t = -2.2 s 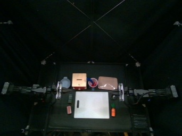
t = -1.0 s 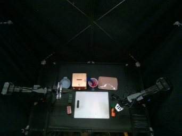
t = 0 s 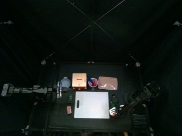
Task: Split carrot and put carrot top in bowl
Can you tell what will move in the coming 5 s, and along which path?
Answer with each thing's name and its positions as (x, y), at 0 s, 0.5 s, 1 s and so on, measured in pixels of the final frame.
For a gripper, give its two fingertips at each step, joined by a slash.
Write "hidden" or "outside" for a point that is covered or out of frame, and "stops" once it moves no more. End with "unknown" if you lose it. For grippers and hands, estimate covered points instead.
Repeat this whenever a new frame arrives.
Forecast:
carrot top with green leaves: (113, 108) (112, 108) (111, 107) (107, 102) (99, 91) (94, 86) (92, 86) (90, 88) (88, 91) stops
orange carrot bottom piece: (113, 114) (113, 114) (112, 113) (109, 108) (101, 97) (96, 92) (94, 92) (92, 94) (91, 96) stops
robot's left gripper: (71, 90)/(71, 90) (71, 90)/(71, 90) (71, 90)/(71, 90) (71, 90)/(71, 90) (71, 87)/(71, 92) (76, 87)/(77, 93) (80, 88)/(81, 94) (81, 87)/(82, 93) (83, 87)/(84, 91) (84, 87)/(85, 89) (86, 87)/(87, 88)
robot's right gripper: (110, 112)/(116, 109) (110, 112)/(115, 110) (108, 111)/(113, 109) (106, 108)/(111, 106) (97, 94)/(101, 92) (91, 90)/(95, 87) (90, 88)/(93, 85) (88, 94)/(91, 91) stops

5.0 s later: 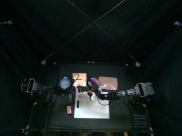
carrot top with green leaves: (88, 90) (88, 90) (88, 90) (87, 89) (87, 89) (87, 88) (87, 87) (87, 86) (86, 85) (86, 85) (86, 86)
orange carrot bottom piece: (91, 95) (91, 95) (91, 95) (91, 95) (90, 94) (89, 93) (89, 92) (90, 91) stops
robot's left gripper: (86, 87)/(88, 88) (87, 87)/(88, 87) (87, 87)/(88, 87) (87, 86)/(87, 86) (86, 84)/(87, 85) (86, 84)/(87, 85) (86, 84)/(87, 85) (85, 82)/(85, 82) (85, 83)/(85, 83) stops
robot's right gripper: (87, 94)/(90, 90) (87, 94)/(90, 90) (87, 94)/(90, 91) (89, 95)/(93, 91) (86, 96)/(91, 91) (86, 95)/(89, 91) (85, 95)/(89, 91) (87, 94)/(92, 89) (86, 93)/(91, 88) (86, 92)/(91, 87) (86, 91)/(91, 86)

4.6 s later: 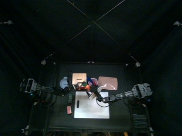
carrot top with green leaves: (86, 85) (85, 86) (85, 87) (84, 87) (83, 86) (79, 86) (73, 86) (67, 84) (64, 83) stops
orange carrot bottom piece: (90, 90) (90, 90) (89, 91) (89, 91) (89, 92) (91, 95) (92, 97) (93, 98) (93, 98) (93, 97) (94, 96)
robot's left gripper: (85, 83)/(85, 83) (85, 84)/(85, 84) (83, 84)/(83, 84) (82, 84)/(82, 84) (81, 83)/(81, 83) (78, 83)/(78, 83) (73, 84)/(73, 84) (67, 82)/(67, 82) (64, 80)/(66, 82) (64, 80)/(66, 82) (67, 80)/(68, 82)
robot's right gripper: (86, 91)/(91, 86) (86, 91)/(90, 86) (86, 92)/(90, 88) (86, 94)/(90, 90) (87, 95)/(90, 91) (88, 98)/(91, 94) (89, 100)/(93, 96) (90, 100)/(93, 96) (90, 100)/(93, 96) (91, 99)/(94, 95) (93, 98)/(96, 94)

